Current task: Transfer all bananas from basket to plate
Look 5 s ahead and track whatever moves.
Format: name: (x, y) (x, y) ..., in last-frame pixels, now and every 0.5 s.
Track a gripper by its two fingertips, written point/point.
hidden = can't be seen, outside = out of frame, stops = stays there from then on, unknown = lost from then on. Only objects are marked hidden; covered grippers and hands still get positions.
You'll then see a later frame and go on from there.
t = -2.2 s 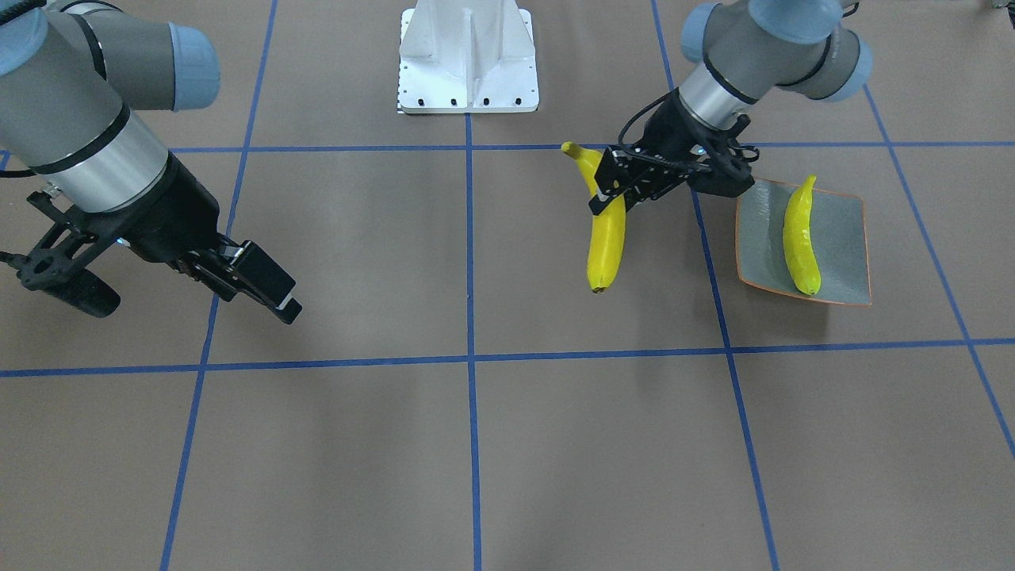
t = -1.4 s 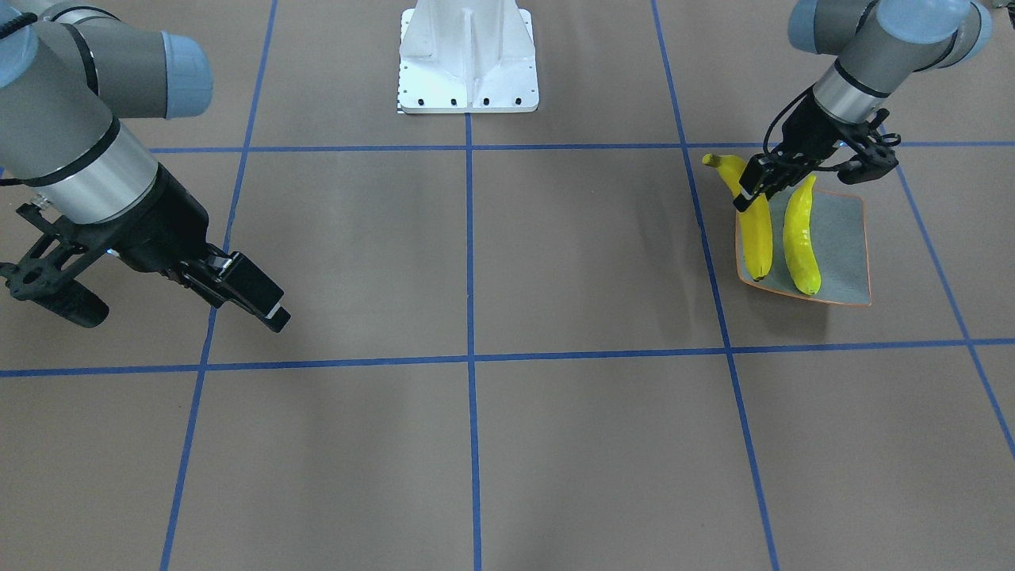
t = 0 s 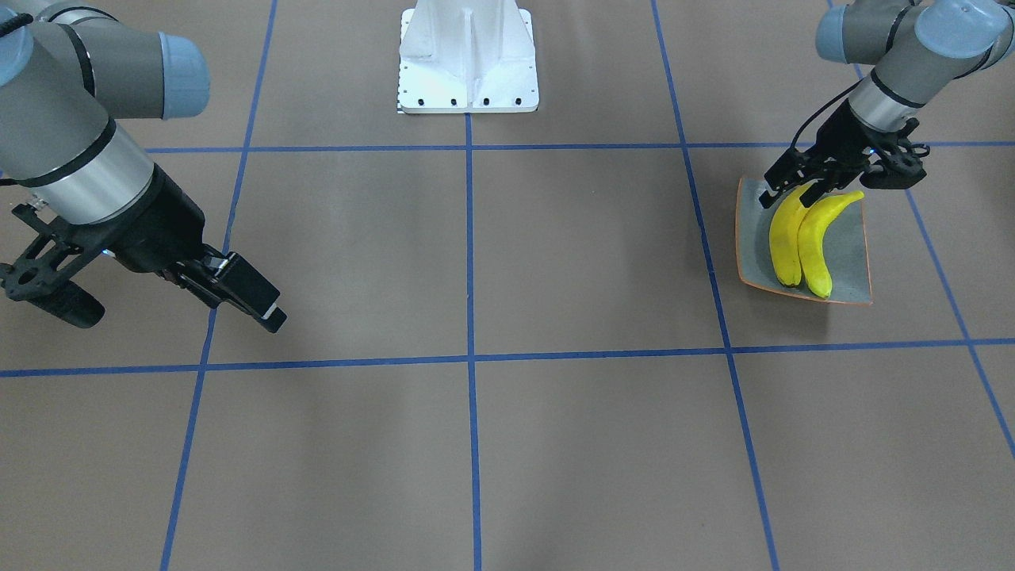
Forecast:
robot's left gripper: (798, 206)/(762, 206) (814, 213)/(773, 212) (816, 242)/(773, 246) (806, 267)/(761, 274) (797, 281)/(751, 288) (794, 286)/(748, 294) (790, 292)/(744, 300) (789, 295)/(743, 304) (790, 298)/(744, 306) stops
robot's right gripper: (279, 325)/(224, 304) (232, 334)/(176, 314) (84, 343)/(25, 329) outside outside outside outside outside outside outside outside

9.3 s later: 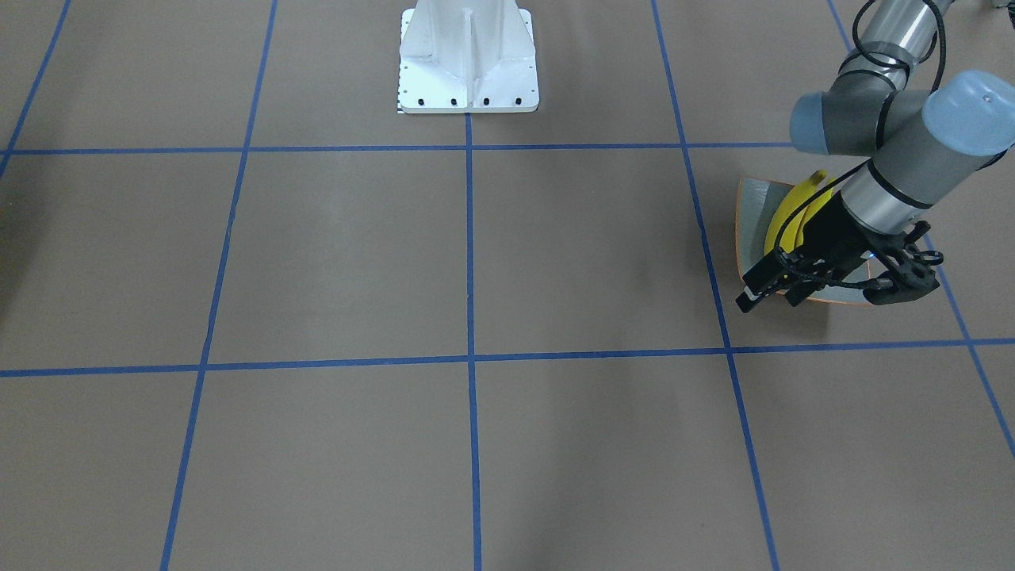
hooked yellow banana: hidden hidden hidden hidden (235, 307) (326, 280) (409, 254) (435, 246) (456, 237) (455, 230) (453, 223)
robot's left gripper: (786, 303)/(740, 308) (785, 303)/(739, 308) (783, 304)/(738, 309) (771, 301)/(726, 306) (697, 292)/(651, 297) (630, 264)/(581, 263) (556, 229)/(505, 215) (505, 208)/(452, 190) (489, 198)/(435, 178) (491, 198)/(437, 176) (486, 193)/(433, 169)
robot's right gripper: outside outside outside outside (217, 382)/(194, 366) (358, 332)/(336, 317) (393, 318)/(370, 305) (428, 306)/(405, 294) (448, 297)/(425, 286) (448, 291)/(425, 282) (443, 277)/(420, 269)

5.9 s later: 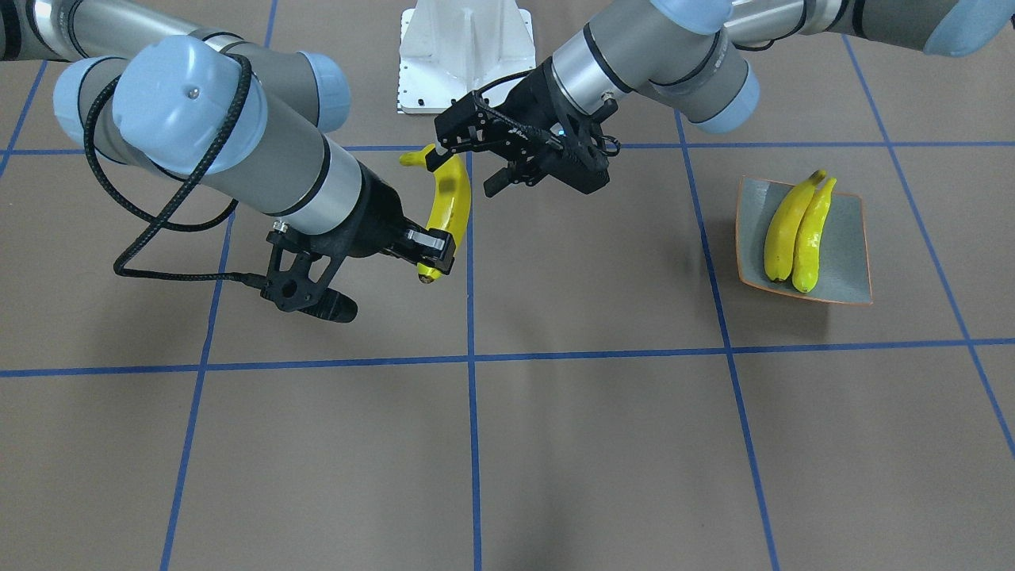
hooked yellow banana: (449, 208) (451, 205) (453, 202) (455, 200) (456, 199) (464, 204) (536, 204) (635, 199) (734, 194) (775, 189) (775, 183)
robot's left gripper: (482, 192)/(429, 167) (482, 192)/(428, 168) (476, 190)/(426, 167) (457, 186)/(432, 174) (458, 186)/(433, 174) (460, 187)/(435, 175) (523, 208)/(502, 201) (645, 186)/(627, 180) (756, 179)/(741, 168) (782, 182)/(769, 171) (784, 185)/(771, 175)
robot's right gripper: (448, 265)/(425, 259) (454, 259)/(430, 254) (455, 257)/(431, 252) (456, 256)/(432, 250) (466, 248)/(433, 243) (476, 246)/(412, 237) (402, 270)/(341, 259) (351, 297)/(292, 284) stops

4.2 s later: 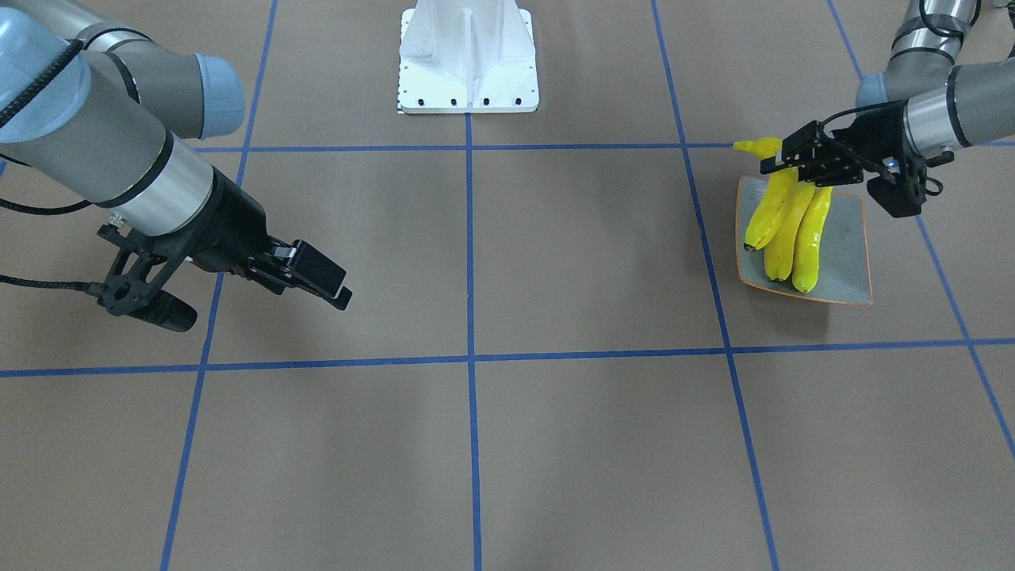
robot's left gripper: (773, 181)/(759, 170) (783, 182)/(770, 172) (784, 187)/(771, 177) (794, 189)/(770, 171) (794, 190)/(768, 170) (776, 206)/(748, 191) (762, 259)/(731, 252) (763, 294)/(729, 289) (755, 298)/(720, 293) (747, 301)/(712, 296) (747, 303)/(712, 299)
robot's right gripper: (345, 301)/(288, 289) (347, 301)/(289, 288) (346, 304)/(288, 291) (346, 305)/(288, 292) (346, 305)/(288, 292) (329, 313)/(272, 298) (235, 342)/(181, 324) (35, 351)/outside outside outside outside

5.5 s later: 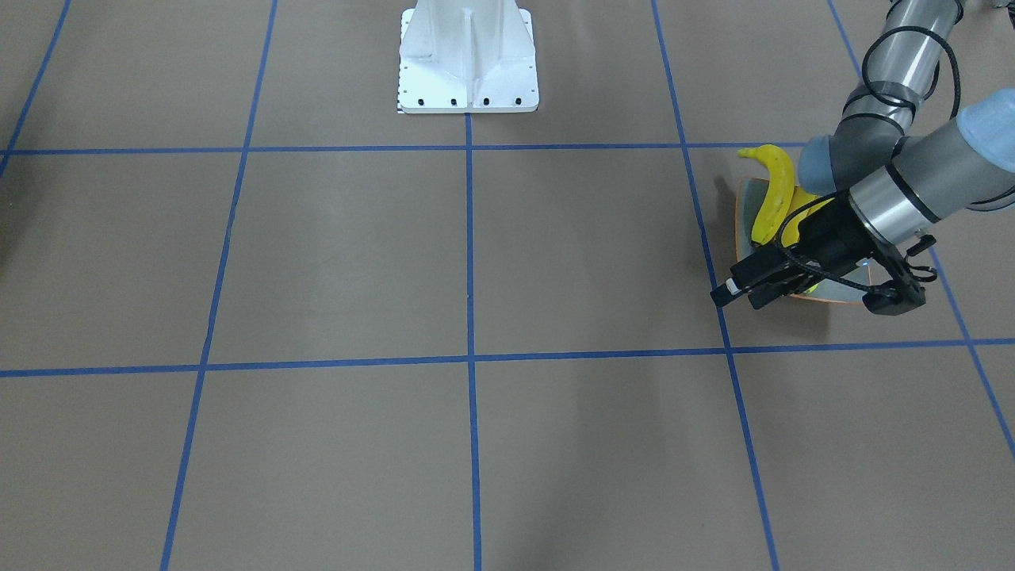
long yellow banana: hidden hidden hidden hidden hidden hidden (21, 310) (211, 306) (321, 287) (397, 263) (460, 243)
robot's left gripper: (748, 305)/(713, 302) (750, 307)/(715, 305) (751, 309)/(716, 307) (751, 310)/(716, 306) (751, 310)/(716, 306) (742, 309)/(706, 304) (721, 308)/(683, 300) (662, 305)/(623, 299) (574, 268)/(538, 267) (521, 250)/(484, 248) (498, 242)/(460, 239)
robot's right gripper: outside outside outside outside outside outside outside (206, 388)/(183, 379) (352, 358)/(328, 348) (434, 322)/(410, 313) (452, 308)/(427, 299)

